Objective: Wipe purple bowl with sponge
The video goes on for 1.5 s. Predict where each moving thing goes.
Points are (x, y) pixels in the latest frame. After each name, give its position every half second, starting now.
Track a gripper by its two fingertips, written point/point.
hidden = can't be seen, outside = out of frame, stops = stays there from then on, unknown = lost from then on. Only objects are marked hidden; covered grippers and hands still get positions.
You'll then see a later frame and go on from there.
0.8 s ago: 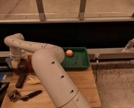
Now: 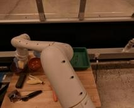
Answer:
blue sponge: (18, 63) (14, 61) (14, 62) (17, 64)
robot gripper: (21, 69)/(20, 64) (18, 67)/(17, 62) (18, 68)/(17, 63) (21, 70)/(19, 66)

